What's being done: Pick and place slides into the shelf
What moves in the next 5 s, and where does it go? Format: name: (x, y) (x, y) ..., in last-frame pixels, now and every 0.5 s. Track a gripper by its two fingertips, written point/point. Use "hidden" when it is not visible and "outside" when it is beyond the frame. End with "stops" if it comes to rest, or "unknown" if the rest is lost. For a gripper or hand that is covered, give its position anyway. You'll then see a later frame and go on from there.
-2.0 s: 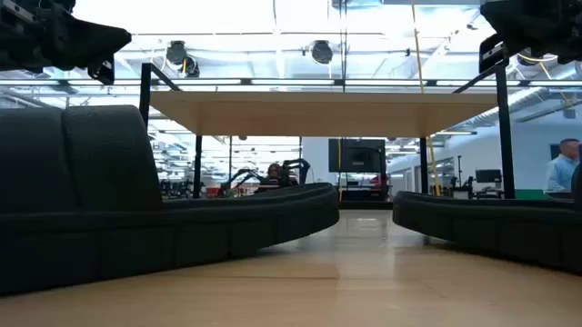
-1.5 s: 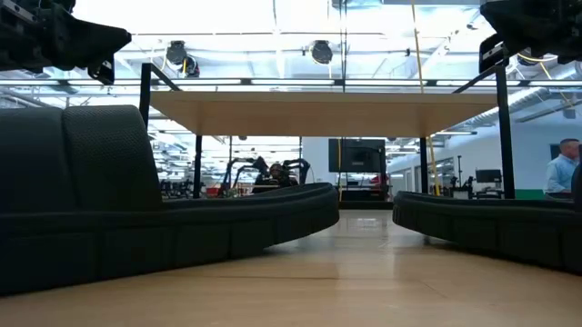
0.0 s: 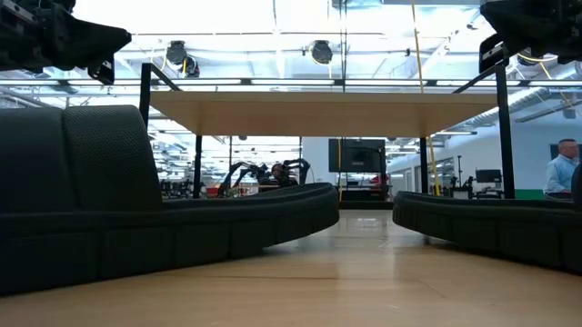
robot's left gripper: (127, 34)/(124, 31) (127, 34)/(124, 31) (127, 34)/(124, 31) (127, 34)/(124, 31) (127, 31)/(123, 29) (133, 30)/(130, 28) (133, 30)/(131, 28) (132, 22)/(130, 20) (133, 28)/(131, 26) stops
robot's right gripper: (484, 10)/(484, 10) (484, 10)/(484, 10) (484, 10)/(484, 10) (484, 10)/(484, 10) (480, 12)/(480, 12) outside outside/(461, 2) outside/(450, 12) (522, 41)/(511, 60) (572, 85)/(557, 113) outside

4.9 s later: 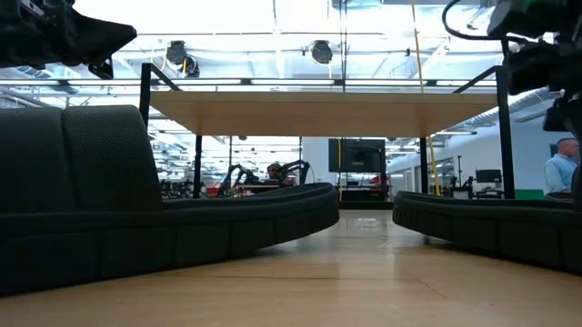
black slide sandal: hidden hidden hidden hidden hidden (571, 193) (562, 132) (556, 73) (507, 17) (443, 7) (407, 19)
robot's right gripper: outside outside outside outside outside outside outside outside outside outside (418, 2)/(417, 3)

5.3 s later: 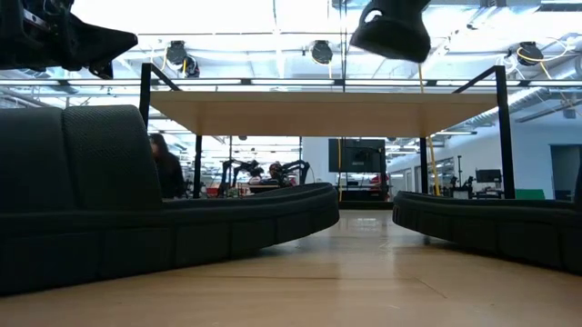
black slide sandal: (391, 28) (399, 46) (406, 65) (414, 74) (424, 72) (425, 66) (419, 63) (419, 65) (420, 67) (415, 73) (410, 79)
wooden shelf with black frame: (323, 124) (323, 124) (324, 124) (327, 123) (334, 122) (335, 122) (335, 122) (338, 121) (341, 120) (335, 122) (326, 125)
robot's right gripper: (402, 26)/(402, 26) (401, 41)/(401, 42) (413, 71)/(413, 71) (426, 81)/(426, 82) (432, 72)/(432, 73) (429, 60)/(429, 61) (426, 53)/(425, 54) (420, 69)/(420, 69) (424, 79)/(422, 86) (421, 75)/(413, 97) (414, 76)/(405, 99)

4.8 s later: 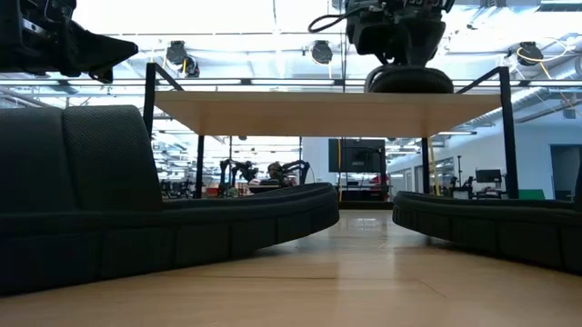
robot's right gripper: (417, 77)/(408, 100) (411, 61)/(402, 85) (410, 68)/(402, 90) (408, 67)/(398, 93) (409, 54)/(398, 84) (397, 59)/(388, 87) (396, 60)/(388, 87) (387, 26)/(377, 47) outside outside (475, 12)/(475, 12)

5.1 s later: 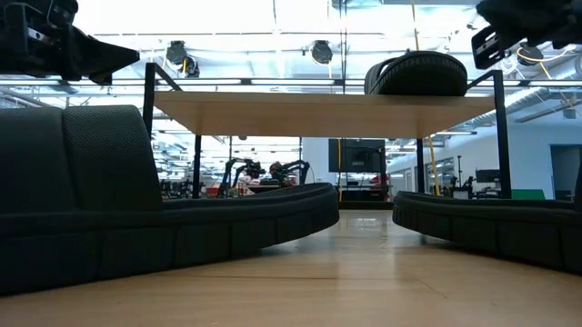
robot's left gripper: (137, 54)/(135, 52) (135, 50)/(133, 47) (140, 30)/(139, 27) (128, 95)/(126, 93) (93, 121)/(92, 119) (80, 118)/(79, 115) (63, 110)/(61, 105) (45, 154)/(32, 124) (64, 166)/(48, 132) (43, 182)/(29, 154) (34, 189)/(16, 158)
robot's right gripper: (480, 9)/(480, 9) (508, 5)/(508, 5) (502, 25)/(502, 25) stops

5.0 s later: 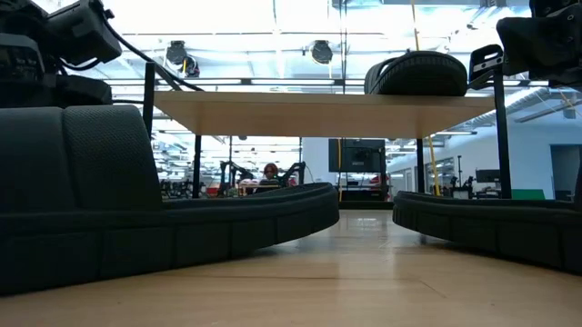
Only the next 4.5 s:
black slide sandal: hidden hidden (59, 64) (99, 37) (165, 4) (226, 12) (267, 20) (272, 36) (278, 53) (283, 66)
robot's left gripper: (33, 188)/(16, 159) (30, 156)/(29, 154) (70, 60)/(70, 60) outside outside outside outside (272, 15)/(272, 14) (278, 40)/(278, 40) (279, 42)/(279, 41)

